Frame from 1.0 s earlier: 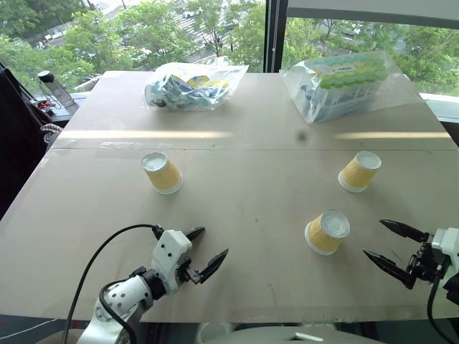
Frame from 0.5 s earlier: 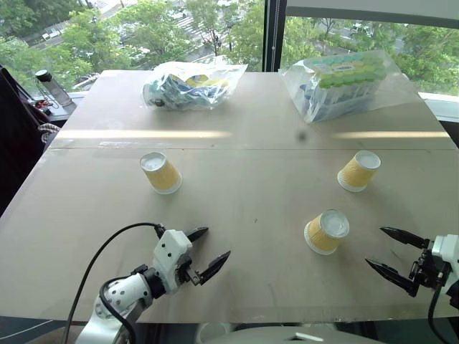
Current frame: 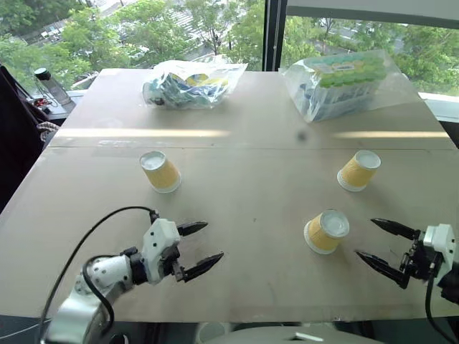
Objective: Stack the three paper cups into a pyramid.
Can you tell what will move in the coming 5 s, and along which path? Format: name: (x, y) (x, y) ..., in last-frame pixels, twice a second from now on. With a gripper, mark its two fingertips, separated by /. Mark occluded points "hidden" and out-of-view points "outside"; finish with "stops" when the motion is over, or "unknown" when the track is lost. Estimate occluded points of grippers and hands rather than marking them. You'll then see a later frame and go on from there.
yellow paper cup: (326, 232) (323, 232) (321, 234) (308, 213) (252, 168) stops
yellow paper cup: (359, 171) (359, 171) (359, 171) (359, 171) (359, 171) (359, 171) (359, 171) (359, 171) (357, 169) (314, 169) (288, 172)
left gripper: (208, 223)/(224, 253) (225, 220)/(220, 270) (230, 215)/(225, 268) (216, 183)/(226, 224) (196, 183)/(218, 210) (212, 174)/(233, 203) (233, 162)/(253, 194) (255, 149)/(273, 185) (253, 153)/(271, 188) (232, 172)/(255, 197) (214, 180)/(242, 202)
right gripper: (371, 219)/(355, 251) (341, 214)/(327, 251) (323, 205)/(311, 241) (310, 192)/(298, 216) (251, 148)/(237, 164) (289, 148)/(269, 164) (338, 146)/(311, 158) (387, 145)/(353, 153) (377, 150)/(352, 157) (326, 150)/(307, 162) (298, 153)/(279, 166)

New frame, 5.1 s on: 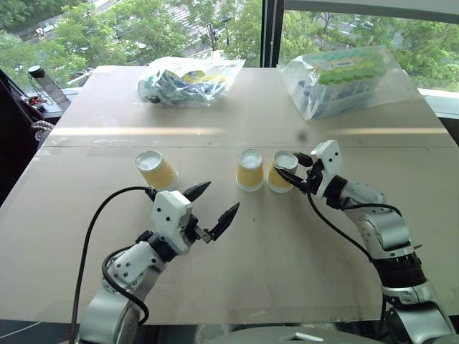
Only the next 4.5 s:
yellow paper cup: (161, 172) (161, 172) (161, 172) (163, 169) (183, 130) (266, 133) (266, 142) (271, 142) (271, 146) (271, 146)
left gripper: (211, 182)/(240, 203) (176, 184)/(212, 197) (124, 167)/(163, 167) (141, 158)/(175, 160) (164, 119)/(191, 121) (256, 108)/(275, 129) (259, 118)/(277, 140) (265, 118)/(282, 141) (260, 122)/(276, 153) (228, 128)/(242, 162)
right gripper: (292, 153)/(274, 167) (299, 158)/(279, 181) (333, 169)/(320, 204) (331, 163)/(317, 201) (336, 161)/(321, 199) (356, 160)/(334, 194) (371, 150)/(345, 182) (375, 149)/(350, 182) (376, 159)/(352, 192) (369, 191)/(349, 222)

